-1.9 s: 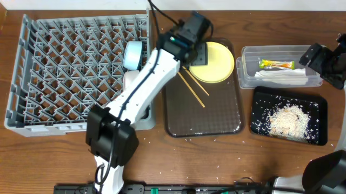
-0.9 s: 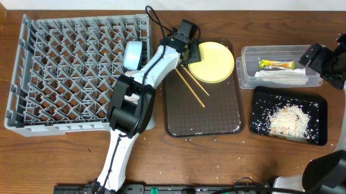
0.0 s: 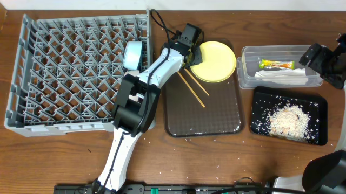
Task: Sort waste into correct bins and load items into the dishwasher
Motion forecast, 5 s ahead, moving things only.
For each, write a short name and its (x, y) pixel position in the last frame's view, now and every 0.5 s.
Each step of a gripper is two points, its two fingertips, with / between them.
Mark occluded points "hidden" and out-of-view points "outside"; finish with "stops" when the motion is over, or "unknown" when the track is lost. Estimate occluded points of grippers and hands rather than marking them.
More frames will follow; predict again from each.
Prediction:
yellow plate: (213, 61) (213, 58) (212, 47) (174, 38) (111, 31) (97, 36) (95, 43) (94, 51) (89, 52) (85, 52) (84, 53)
robot's left gripper: (191, 59)/(196, 57) (189, 57)/(190, 56) (189, 50)/(190, 50) (174, 16)/(175, 16) (75, 28)/(76, 27) (52, 35)/(53, 35) (67, 34)/(68, 34) (76, 35)/(84, 36) (94, 37)/(98, 37) (111, 47)/(112, 47) (111, 46)/(112, 46)

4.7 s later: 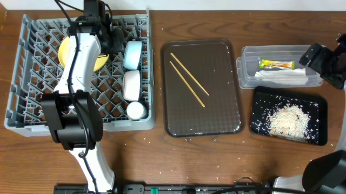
yellow plate: (84, 53) (84, 54) (86, 53) (96, 45) (98, 41) (94, 43) (89, 46) (89, 46) stops
robot's left gripper: (111, 47)/(112, 47) (106, 47)/(107, 47) (109, 52)/(109, 52) (111, 58)/(112, 58) (113, 59)/(114, 59) (115, 51)/(116, 51) (116, 49)/(117, 49) (118, 54)/(119, 54) (114, 45)/(115, 45) (113, 50)/(114, 50) (114, 52)/(115, 52)

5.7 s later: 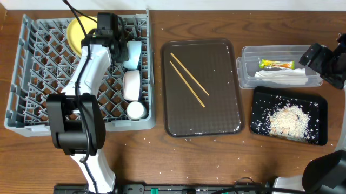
yellow plate: (91, 39) (99, 40) (102, 41) (106, 43) stops
wooden chopstick: (187, 84) (187, 84) (187, 84) (187, 84) (187, 84) (187, 84) (187, 85) (188, 90) (167, 91) (141, 92) (120, 92)
wooden chopstick: (190, 74) (190, 74) (190, 74) (190, 74) (190, 74) (190, 74) (191, 74) (199, 72) stops
robot's left gripper: (115, 56)/(116, 56) (114, 59)/(115, 59) (113, 60)/(116, 60) (120, 39)/(131, 39) (178, 69)/(189, 69) (180, 78)/(190, 76) (182, 82)/(190, 81) (188, 88)/(189, 88) (149, 70)/(150, 70) (110, 85)/(111, 85) (106, 80)/(119, 80)

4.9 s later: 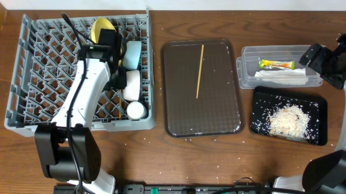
wooden chopstick: (200, 72) (200, 72) (200, 72) (200, 72) (200, 72) (198, 71) (148, 63) (109, 61) (113, 75) hidden (119, 80)
robot's left gripper: (105, 84)/(117, 84) (145, 58)/(157, 59) (187, 79)/(198, 80) (198, 61)/(209, 63) (195, 75)/(203, 77) (197, 77)/(199, 77) (165, 69)/(166, 70) (106, 65)/(107, 65) (113, 80)/(115, 80) (106, 88)/(119, 89) (104, 98)/(126, 98)

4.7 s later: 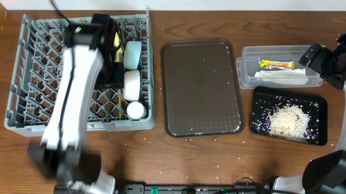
robot's left gripper: (102, 87)/(118, 87) (112, 108)/(138, 108) (107, 125)/(134, 123) (92, 94)/(122, 96) (87, 109)/(116, 108) stops
robot's right gripper: (303, 58)/(327, 74) (303, 58)/(327, 74) (303, 58)/(327, 74) (303, 58)/(327, 74) (303, 58)/(327, 74) (303, 58)/(327, 74) (303, 58)/(327, 74) (303, 58)/(327, 74) (291, 53)/(321, 66) (266, 84)/(298, 88) (259, 106)/(288, 108)

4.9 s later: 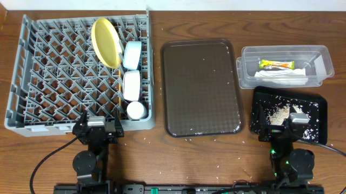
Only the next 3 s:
robot's right gripper: (259, 105)/(289, 108) (256, 108)/(284, 109) (253, 110)/(281, 110) stops

